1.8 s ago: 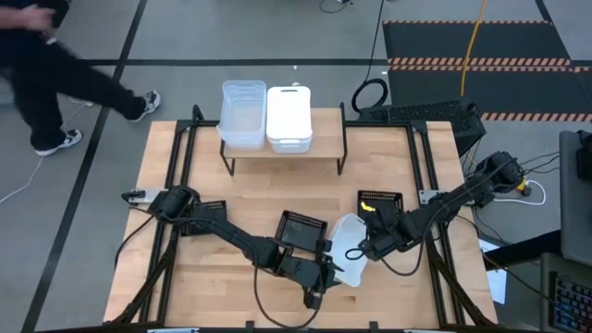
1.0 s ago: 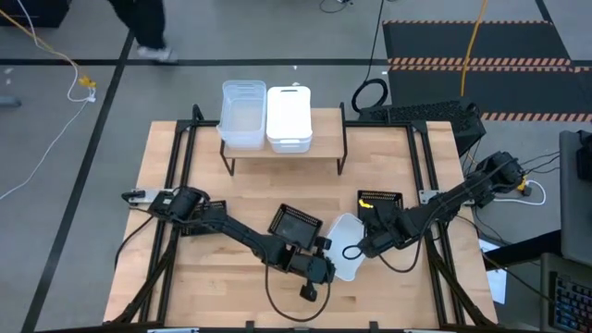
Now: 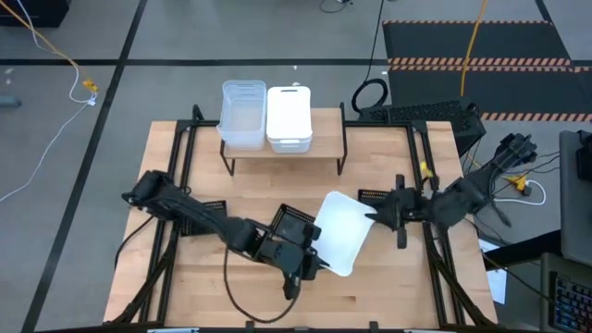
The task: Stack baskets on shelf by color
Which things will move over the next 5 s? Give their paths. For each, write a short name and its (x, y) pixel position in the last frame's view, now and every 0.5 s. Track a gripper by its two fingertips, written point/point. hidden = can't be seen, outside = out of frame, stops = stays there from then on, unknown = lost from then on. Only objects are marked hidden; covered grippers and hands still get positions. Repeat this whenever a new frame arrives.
white plastic basket: (340, 233) (336, 232) (327, 189) (318, 145) (310, 102) (300, 101) (291, 100) (288, 109) (288, 115) stops
robot's left gripper: (331, 263)/(331, 264) (321, 257)/(321, 257) (325, 265)/(325, 265) (316, 223)/(315, 223) (309, 143)/(309, 143) (296, 115)/(296, 115) (294, 126)/(294, 126) (291, 132)/(291, 132) (291, 136)/(291, 139) (286, 124)/(289, 139) (294, 161)/(297, 176)
robot's right gripper: (366, 218)/(367, 209) (370, 235)/(366, 218) (377, 212)/(379, 194) (368, 219)/(369, 202) (367, 214)/(370, 198) (365, 213)/(368, 196) (361, 212)/(364, 196) (362, 212)/(364, 196) (361, 213)/(363, 197) (360, 201)/(366, 187) (357, 213)/(359, 200)

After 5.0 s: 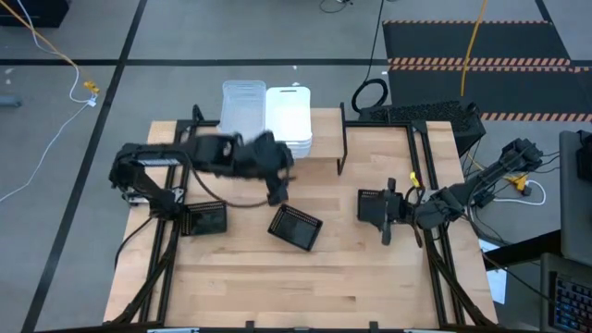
black slotted basket: (295, 227) (295, 227) (295, 227) (298, 232) (309, 259) (313, 261) (313, 260) (313, 260) (313, 260) (313, 260) (313, 252)
robot's left gripper: (294, 161)/(297, 176) (315, 218)/(321, 230) (315, 230)/(323, 240) (315, 236)/(317, 239) (317, 258)/(317, 258) (315, 249)/(315, 255) (314, 276)/(311, 292) (314, 277)/(313, 283) (317, 278)/(316, 288) (317, 280)/(316, 294) (311, 276)/(310, 278)

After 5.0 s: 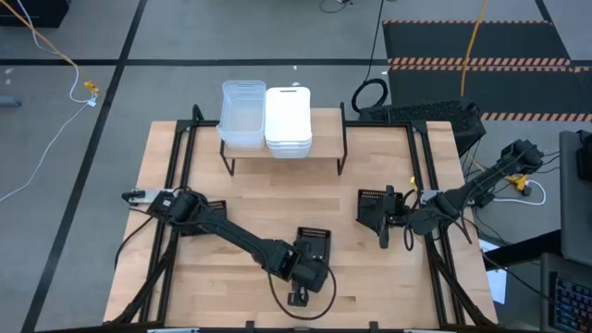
black slotted basket: (313, 252) (337, 197) (343, 123) (332, 117) (325, 124) stops
robot's left gripper: (311, 276)/(310, 278) (331, 218)/(331, 219) (339, 127)/(339, 128) (338, 137)/(338, 138) (328, 141)/(328, 143) (326, 141)/(327, 146) (305, 165)/(306, 171) (242, 213)/(247, 216) (219, 211)/(224, 213) (221, 210)/(225, 212) (231, 205)/(239, 208)

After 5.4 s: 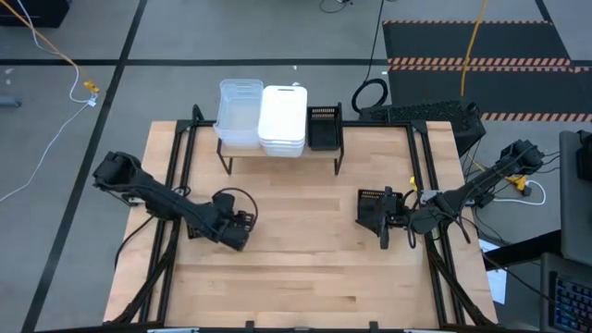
black slotted basket: (211, 219) (231, 220) (291, 229) (333, 170) (337, 126) (331, 116) (324, 116) (323, 116) (325, 125) stops
robot's left gripper: (227, 211)/(242, 214) (248, 229)/(249, 229) (295, 260)/(295, 261) (328, 204)/(328, 205) (344, 143)/(344, 144) (334, 135)/(334, 137) (328, 135)/(328, 137) (324, 134)/(324, 136) (324, 133)/(325, 141) (328, 145)/(330, 158) (338, 224)/(337, 235)
robot's right gripper: (355, 219)/(357, 207) (355, 219)/(357, 207) (355, 218)/(356, 207) (355, 218)/(356, 206) (355, 219)/(356, 207) (355, 219)/(357, 207) (355, 219)/(357, 207) (355, 219)/(357, 207) (355, 219)/(357, 207) (355, 221)/(356, 209) (360, 233)/(359, 220)

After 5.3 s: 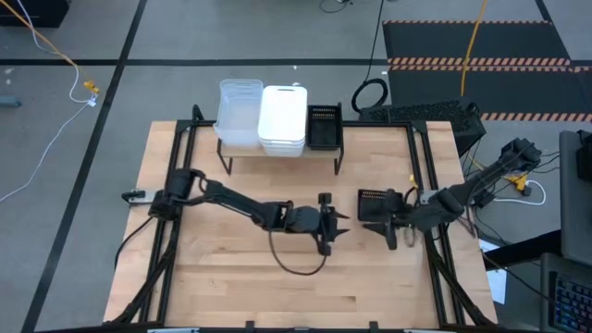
black slotted basket: (380, 206) (380, 206) (380, 206) (380, 206) (378, 209) (370, 225) (364, 234) (361, 234) (358, 234) (349, 228) (337, 220)
robot's left gripper: (349, 219)/(349, 230) (367, 215)/(365, 225) (365, 214)/(360, 223) (360, 211)/(355, 218) (359, 208)/(354, 217) (364, 222)/(359, 230) (361, 241)/(355, 250) (349, 243)/(344, 251) (343, 249)/(342, 250) (337, 246)/(336, 246) (333, 240)/(333, 241)
robot's right gripper: (362, 226)/(362, 215) (373, 211)/(376, 202) (382, 218)/(385, 209) (382, 226)/(384, 216) (380, 224)/(381, 217) (375, 236)/(375, 236) (373, 245)/(373, 245) (370, 247)/(370, 246) (368, 248)/(367, 248) (364, 238)/(362, 233) (374, 246)/(371, 240)

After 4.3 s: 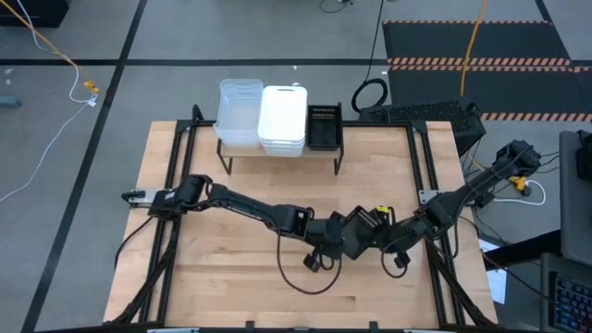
black slotted basket: (356, 232) (339, 222) (333, 216) (334, 156) (329, 113) (328, 117) (325, 124) (325, 125) stops
robot's left gripper: (342, 248)/(342, 248) (332, 245)/(332, 245) (329, 239)/(329, 239) (337, 189)/(337, 189) (336, 127)/(336, 127) (328, 142)/(328, 143) (326, 134)/(327, 140) (328, 144)/(331, 157) (325, 125)/(329, 132) (328, 135)/(330, 140) (322, 149)/(325, 155)
robot's right gripper: (369, 247)/(367, 244) (364, 245)/(361, 238) (380, 257)/(377, 250) (372, 248)/(370, 241) (370, 244)/(369, 238) (370, 244)/(368, 238) (370, 244)/(368, 238) (370, 242)/(368, 236) (367, 231)/(366, 225) (366, 233)/(365, 227) (368, 225)/(367, 219)

